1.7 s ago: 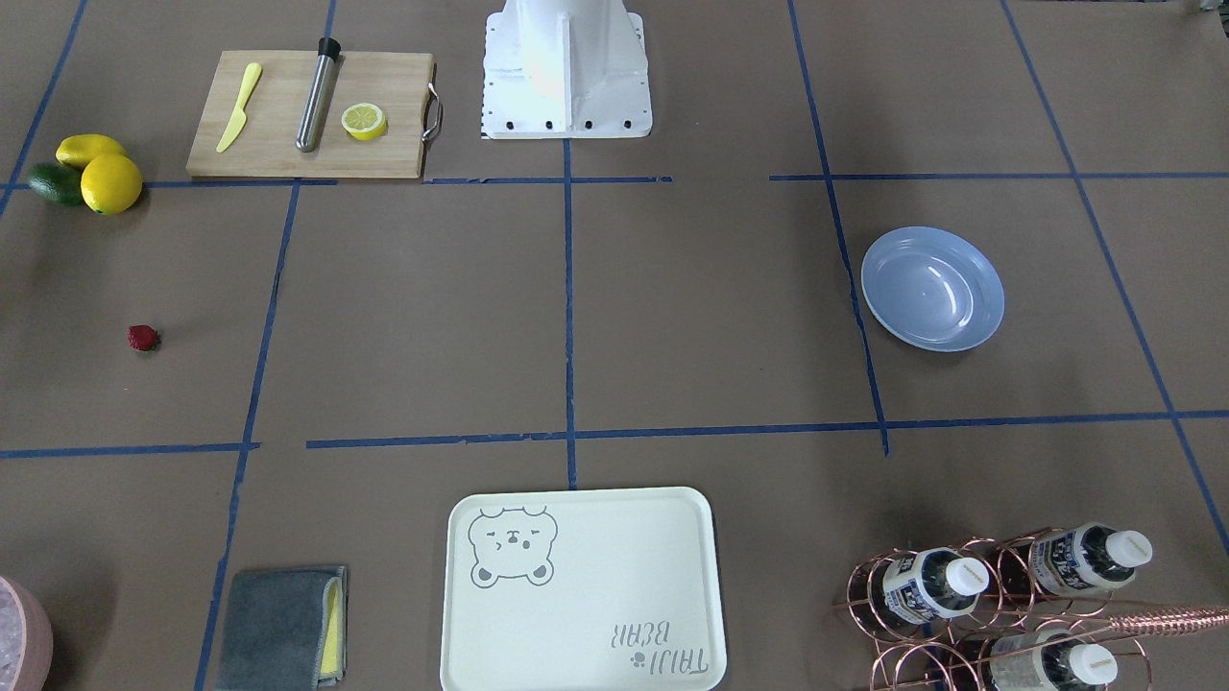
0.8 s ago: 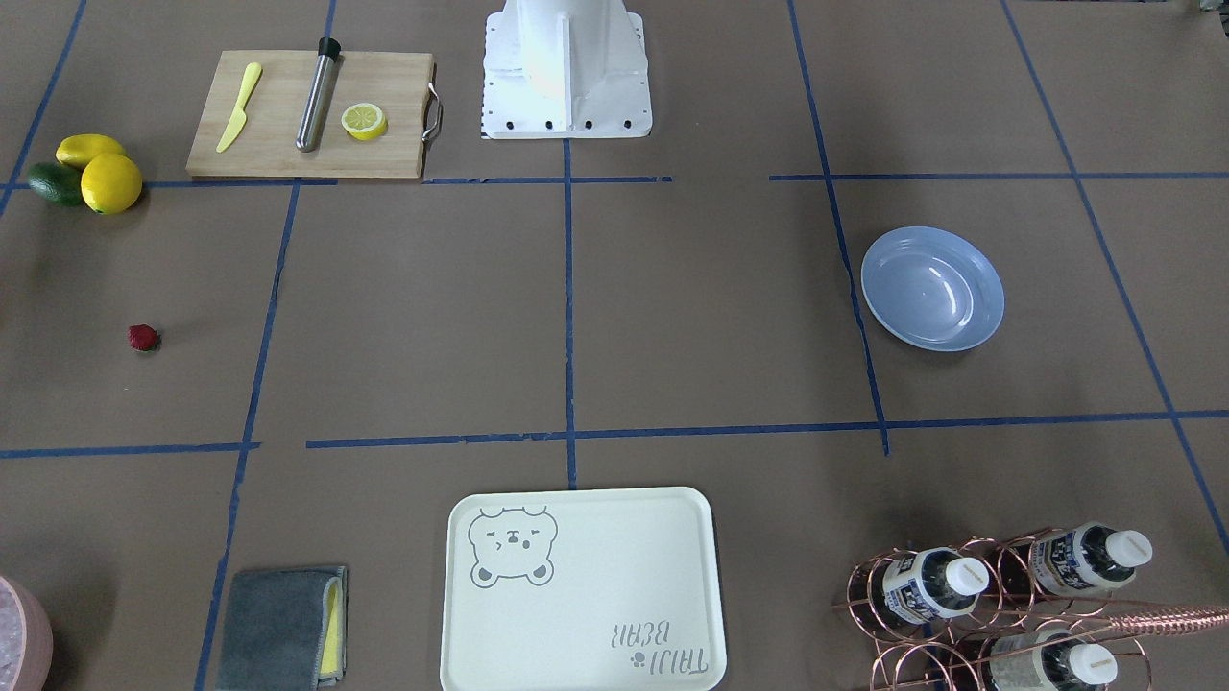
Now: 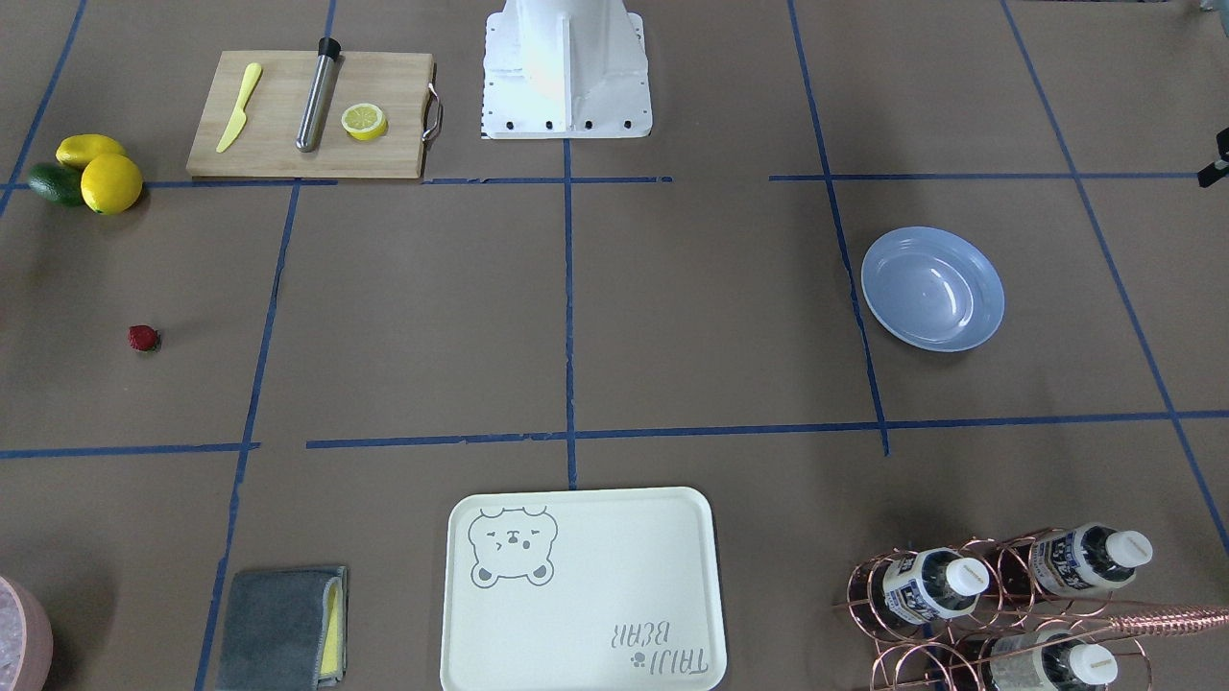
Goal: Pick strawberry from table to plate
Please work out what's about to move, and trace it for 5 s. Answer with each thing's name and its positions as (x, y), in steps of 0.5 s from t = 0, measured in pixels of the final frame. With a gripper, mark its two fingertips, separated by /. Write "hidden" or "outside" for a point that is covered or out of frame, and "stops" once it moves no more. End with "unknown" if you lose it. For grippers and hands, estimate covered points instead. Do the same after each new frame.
blue plate: (931, 288) (931, 288) (931, 288) (931, 287) (928, 284) (925, 281) (889, 286) (837, 294) (748, 292) (659, 291) (570, 290)
robot's left gripper: outside/(1202, 183) (1154, 248)/(1099, 218) (1070, 278)/(1017, 260) (1034, 296)/(985, 281) (1018, 297)/(976, 282) (993, 293)/(982, 289) (953, 283)/(950, 283) (782, 284)/(779, 283) (665, 285)/(662, 285) (641, 287)/(638, 287) (631, 287)/(628, 286)

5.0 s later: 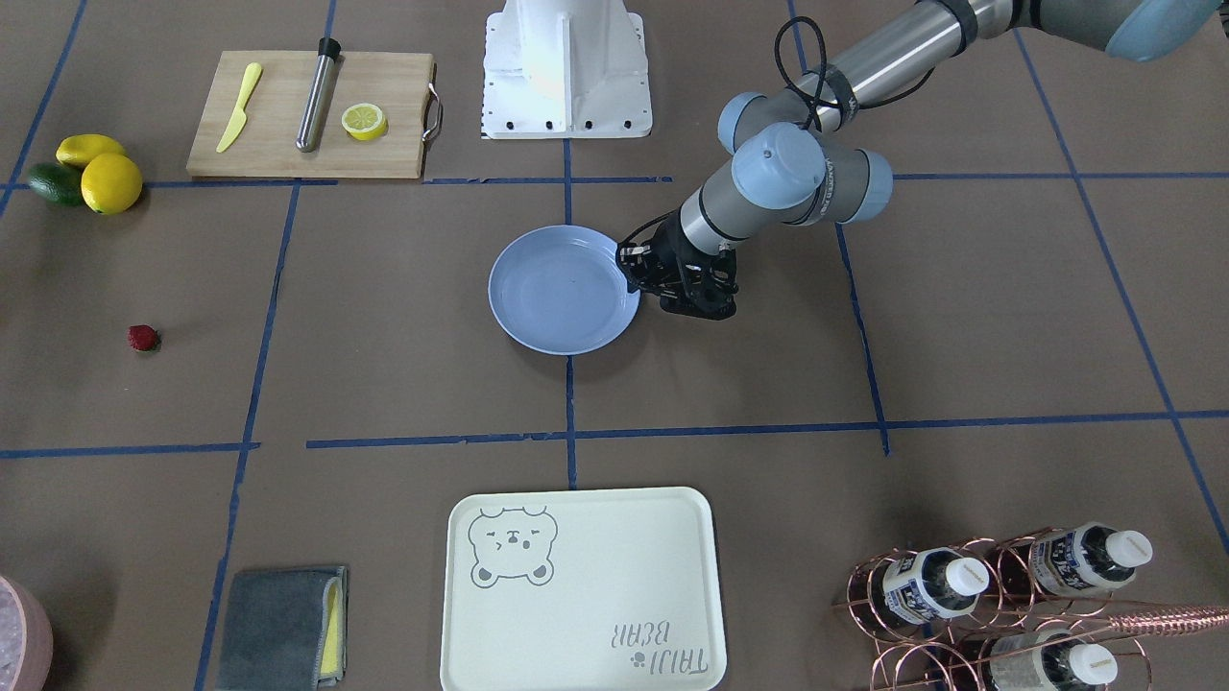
red strawberry: (142, 338) (142, 338) (142, 338) (142, 338) (142, 338) (142, 338) (142, 338) (142, 338) (150, 337) (157, 336) (198, 329)
robot's left gripper: (631, 287)/(628, 286) (635, 288)/(631, 287) (667, 294)/(625, 287) (719, 280)/(675, 271) (781, 276)/(737, 265) (807, 281)/(763, 270) (810, 282)/(766, 271) (810, 283)/(766, 271) (810, 283)/(766, 272) (810, 284)/(766, 273) (841, 285)/(796, 273)
robot's right gripper: outside outside outside (129, 255)/(58, 270) (184, 303)/(115, 310) (176, 321)/(111, 324) (181, 330)/(124, 333) (173, 335)/(135, 336) (170, 337)/(133, 339) (163, 340)/(136, 340) (200, 340)/(177, 342)

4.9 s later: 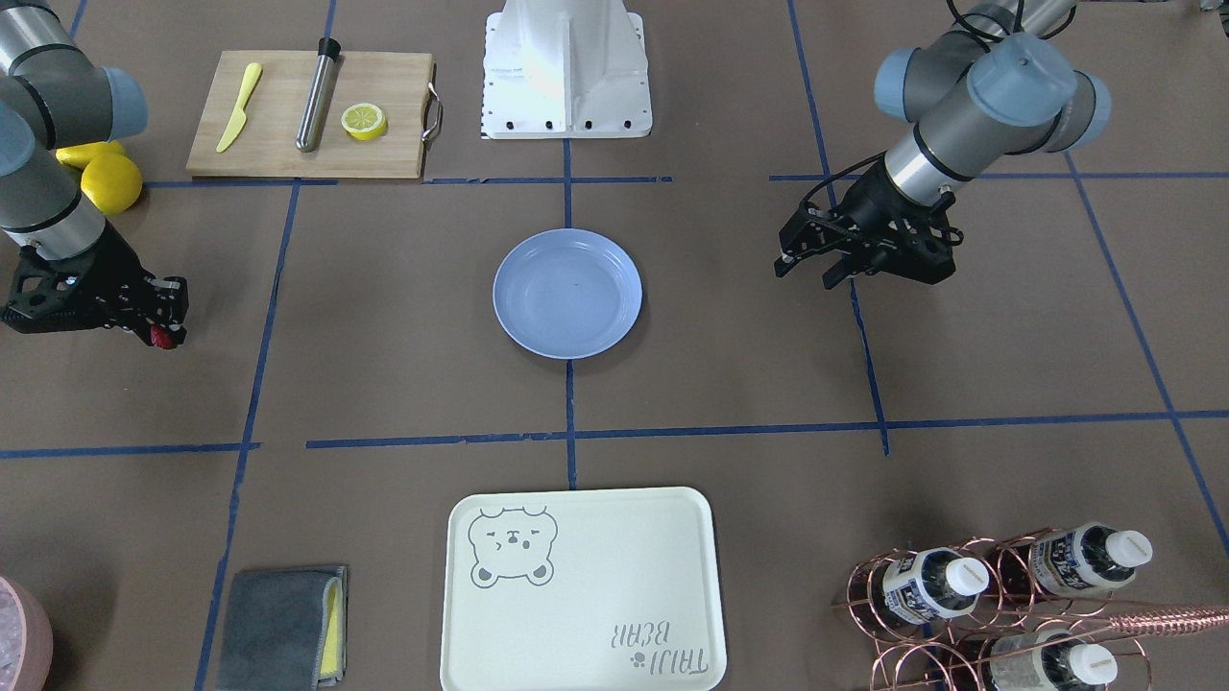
red strawberry: (163, 336) (336, 304) (465, 283) (501, 284) (537, 285) (564, 286) stops
robot's left gripper: (823, 284)/(778, 272) (940, 280)/(892, 265) (1056, 273)/(1003, 255) (1087, 270)/(1033, 252) (1089, 270)/(1033, 251) (1090, 270)/(1033, 251) (1090, 271)/(1033, 252) (1090, 271)/(1034, 252) (1090, 271)/(1034, 252) (1107, 275)/(1049, 254) outside/(1171, 255)
robot's right gripper: (183, 338)/(159, 339) (342, 325)/(321, 327) (511, 275)/(491, 276) (580, 273)/(558, 272) (575, 286)/(554, 284) (575, 292)/(553, 290) (572, 295)/(550, 292) (573, 295)/(547, 291) (589, 287)/(531, 280) (523, 225)/(454, 222) (274, 214)/(193, 217)

